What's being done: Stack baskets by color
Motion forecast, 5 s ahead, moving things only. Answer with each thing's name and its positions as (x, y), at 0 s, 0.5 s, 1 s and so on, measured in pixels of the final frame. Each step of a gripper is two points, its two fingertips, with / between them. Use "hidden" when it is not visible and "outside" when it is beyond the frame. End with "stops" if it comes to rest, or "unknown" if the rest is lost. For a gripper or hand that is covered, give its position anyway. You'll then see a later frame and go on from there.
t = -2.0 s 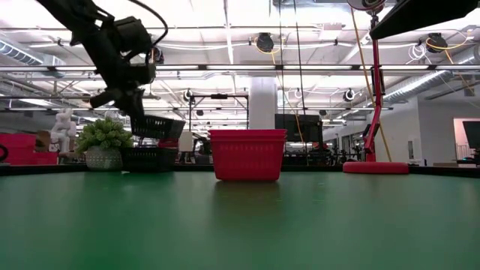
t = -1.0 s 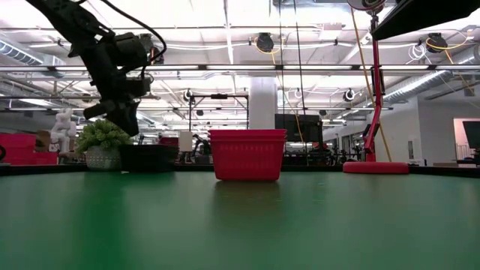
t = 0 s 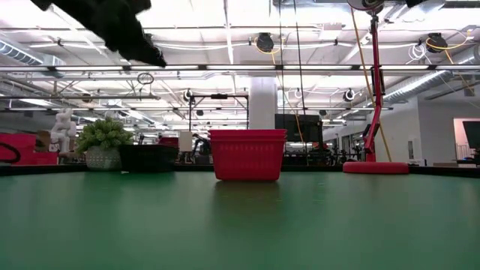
robot's left gripper: (167, 67)/(167, 67) (168, 25)/(167, 25) (157, 43)/(157, 43) (159, 40)/(159, 40) (146, 32)/(146, 32) (125, 39)/(125, 39) (119, 35)/(119, 35) (120, 33)/(119, 33) (120, 40)/(119, 40) (107, 33)/(107, 33) (102, 39)/(102, 39)
robot's right gripper: outside (388, 18)/(388, 18) (403, 36)/(403, 36) (398, 42)/(398, 42) (378, 57)/(378, 57) (378, 56)/(378, 56) (389, 48)/(389, 48) (382, 54)/(382, 54) (376, 68)/(376, 68) (376, 68)/(376, 68) (377, 76)/(377, 76)

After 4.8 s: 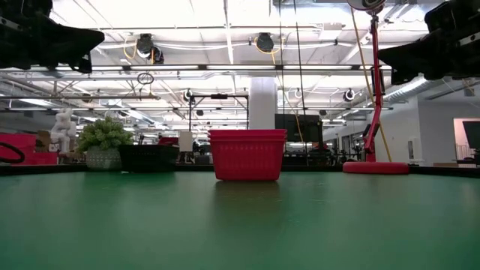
robot's left gripper: (102, 34)/(101, 34) (102, 50)/(102, 50) (95, 48)/(95, 48) stops

